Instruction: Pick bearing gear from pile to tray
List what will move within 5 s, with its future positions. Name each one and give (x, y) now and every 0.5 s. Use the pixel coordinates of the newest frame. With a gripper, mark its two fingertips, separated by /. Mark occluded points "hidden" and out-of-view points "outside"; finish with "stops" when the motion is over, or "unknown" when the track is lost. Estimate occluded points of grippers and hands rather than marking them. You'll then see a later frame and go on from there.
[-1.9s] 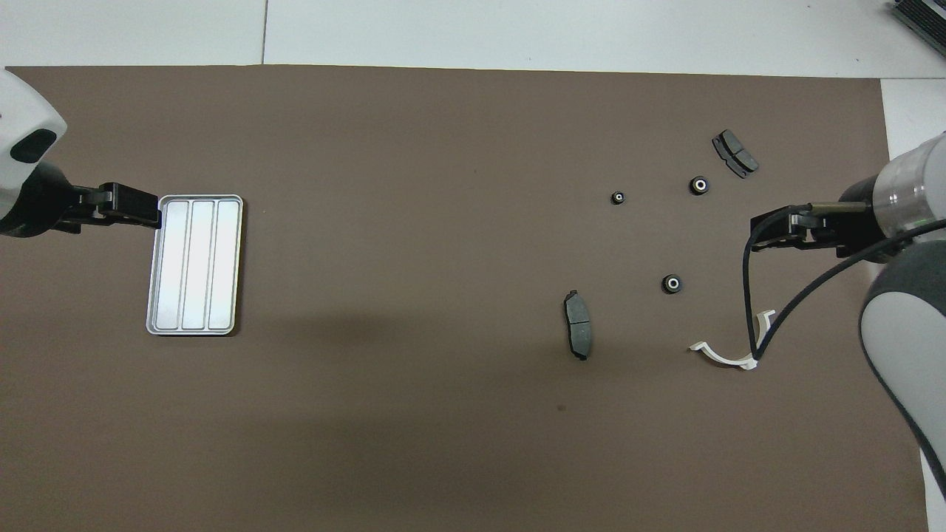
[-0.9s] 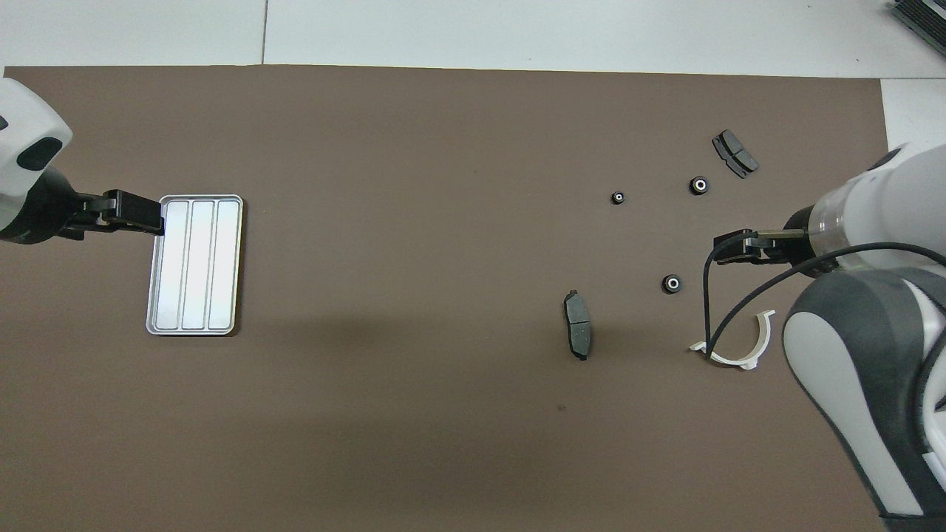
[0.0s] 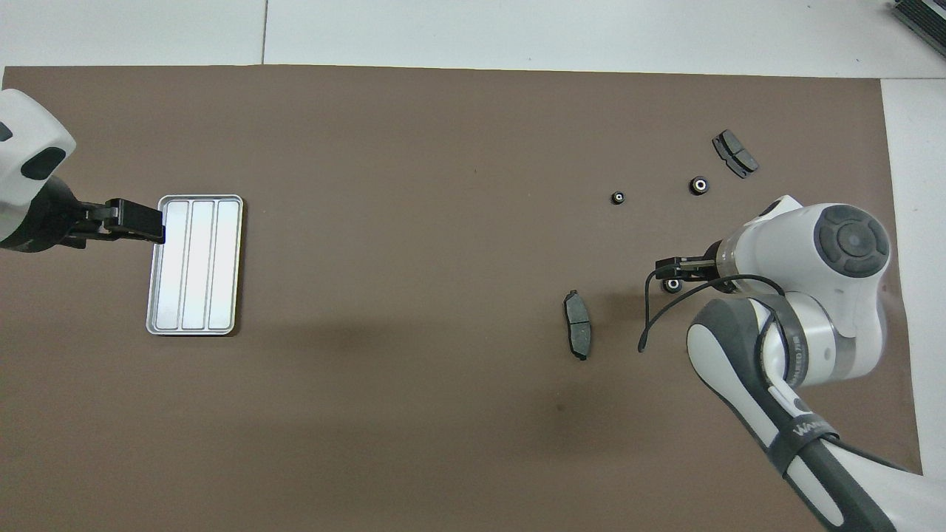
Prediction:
black bearing gear: (671, 284) (671, 284) (671, 284) hidden hidden hidden hidden hidden hidden (398, 285) (398, 285)
robot's left gripper: (154, 233)/(78, 238) (151, 233)/(75, 239) (150, 233)/(75, 239) (150, 233)/(75, 239) (151, 233)/(75, 239) (151, 233)/(75, 239) (151, 233)/(75, 239) (151, 233)/(75, 239) (155, 234)/(80, 239) (198, 242)/(124, 245) (361, 261)/(299, 267)
robot's right gripper: (711, 273)/(659, 273) (700, 281)/(652, 281) (687, 282)/(660, 281) (666, 268)/(647, 267) (586, 255)/(567, 250) (486, 267)/(467, 259) (414, 276)/(396, 267) (396, 292)/(379, 285) (425, 279)/(383, 262) (493, 232)/(442, 213) (634, 229)/(576, 218)

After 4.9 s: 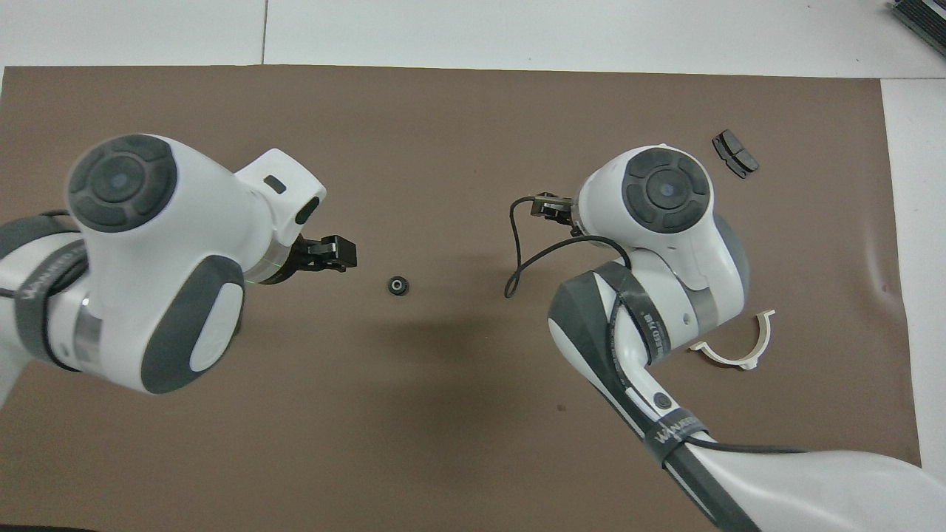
black bearing gear: (398, 285) (398, 285) hidden hidden hidden hidden hidden (200, 256) (190, 266) stops
robot's left gripper: (332, 261)/(266, 267) (397, 269)/(344, 273) (421, 273)/(378, 276) (415, 278)/(378, 280) (410, 283)/(380, 283) (403, 282)/(385, 282) (325, 245)/(306, 246) (215, 248)/(196, 250) (195, 264)/(168, 264) (213, 244)/(167, 242) (251, 218)/(208, 218)
robot's right gripper: (604, 226)/(548, 213) (708, 223)/(649, 219) (749, 194)/(693, 194) (735, 176)/(685, 175) (710, 182)/(686, 181) (708, 178)/(690, 177) (709, 169)/(689, 167) (597, 192)/(577, 187) (480, 236)/(460, 230) (419, 249)/(400, 244) (402, 259)/(377, 253)

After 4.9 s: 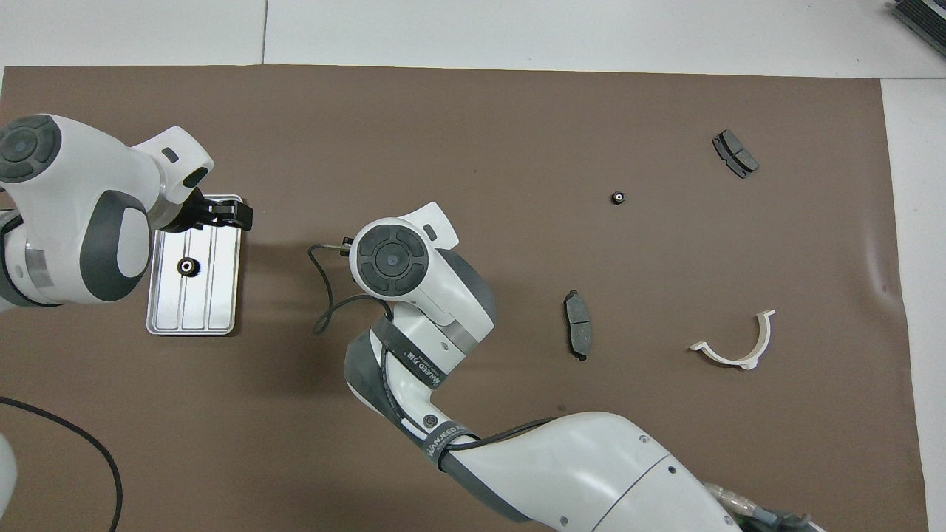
black bearing gear: hidden hidden (392, 263) (392, 263) (392, 263) (392, 263) (392, 262) (280, 222) (212, 259) (216, 284) (216, 284)
robot's left gripper: (242, 222)/(198, 222) (270, 208)/(231, 212) (378, 219)/(342, 224) (411, 245)/(378, 247) (405, 252)/(376, 252) (397, 259)/(376, 259) (392, 255)/(373, 254) (284, 217)/(264, 217) (215, 259)/(196, 256) (227, 278)/(193, 272) (242, 247)/(199, 240)
robot's right gripper: (400, 257)/(380, 253) (417, 257)/(373, 247) (519, 209)/(466, 191) (658, 211)/(600, 201) (724, 209)/(661, 206) (704, 187)/(646, 184) (669, 182)/(617, 179) (649, 188)/(607, 186) (637, 197)/(608, 196) (625, 188)/(613, 187) (548, 195)/(536, 193)

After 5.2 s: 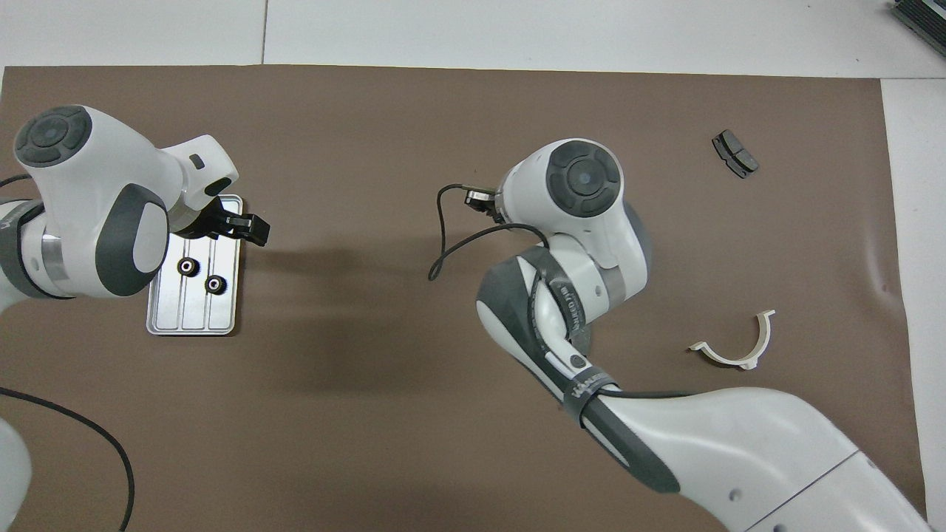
robot's left gripper: (259, 237)/(216, 232) (275, 204)/(233, 205) (290, 196)/(250, 198) (313, 193)/(275, 197) (384, 230)/(350, 232) (393, 272)/(363, 272) (399, 292)/(371, 292) (400, 300)/(374, 299) (397, 301)/(378, 300) (388, 294)/(376, 294) (318, 244)/(305, 245)
robot's right gripper: (506, 214)/(493, 210) (422, 265)/(410, 262) (387, 295)/(374, 292) (424, 274)/(381, 264) (550, 236)/(497, 218) (688, 221)/(624, 209) (779, 213)/(703, 208) (806, 231)/(727, 232) (802, 247)/(726, 248) stops

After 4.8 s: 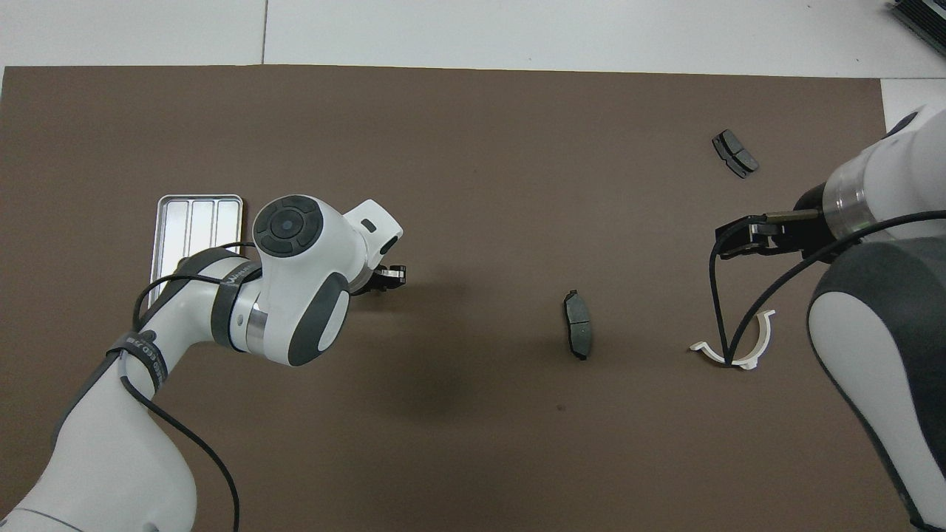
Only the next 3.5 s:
small black bearing gear: hidden hidden (182, 272) (160, 301) (160, 296) stops
robot's left gripper: (361, 260)/(349, 261) (241, 253)/(228, 252) (148, 293)/(137, 290) (166, 298)/(143, 291) (134, 244)/(77, 239) (86, 238)/(9, 225) (138, 234)/(57, 223) (123, 227)/(42, 221)

